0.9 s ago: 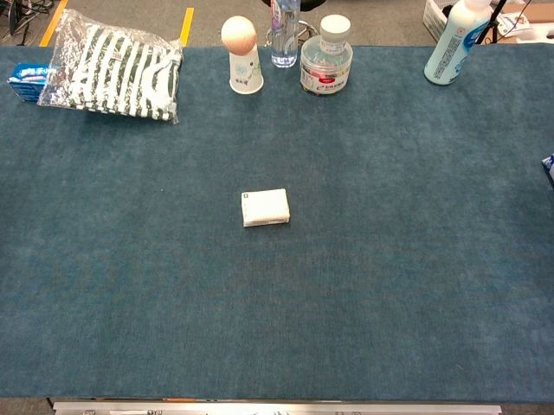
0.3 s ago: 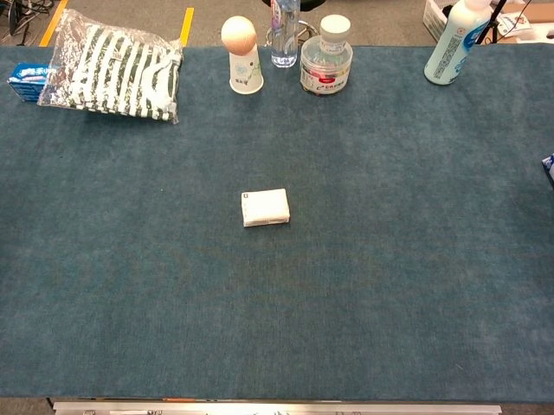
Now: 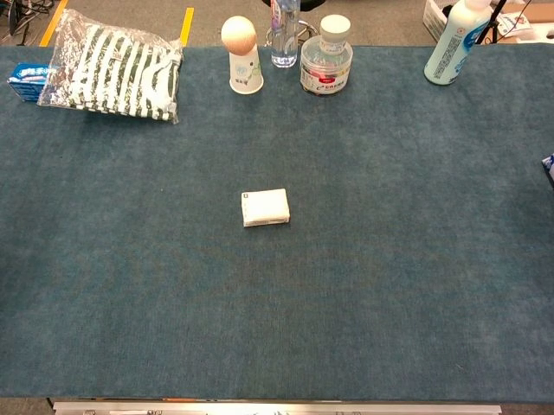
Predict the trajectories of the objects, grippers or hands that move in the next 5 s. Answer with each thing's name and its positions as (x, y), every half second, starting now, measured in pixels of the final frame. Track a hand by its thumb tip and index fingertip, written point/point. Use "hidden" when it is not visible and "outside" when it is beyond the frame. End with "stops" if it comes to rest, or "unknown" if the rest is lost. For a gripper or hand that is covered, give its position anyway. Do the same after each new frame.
five-fingered robot hand: outside (74, 255)/(90, 204) (143, 244)/(164, 188) (172, 235)/(193, 181) (193, 229)/(209, 177) (211, 226)/(216, 175) (225, 223)/(226, 175) (249, 225)/(240, 182) (255, 227)/(245, 185) (247, 229)/(243, 188) (249, 231)/(247, 190)

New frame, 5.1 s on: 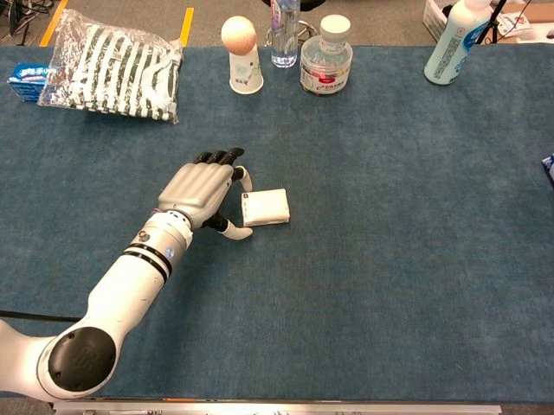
small white tissue pack: (265, 207) (265, 207) (265, 207) (267, 210) (266, 210) (263, 213) (264, 215) stops
five-fingered robot hand: (251, 231)/(249, 190) (262, 228)/(253, 190) (263, 223)/(247, 194) (264, 224)/(250, 194) (259, 226)/(251, 192) (254, 228)/(247, 198) (251, 231)/(250, 197) (249, 235)/(257, 192) (246, 234)/(264, 169) (200, 219)/(223, 160) (114, 211)/(132, 159)

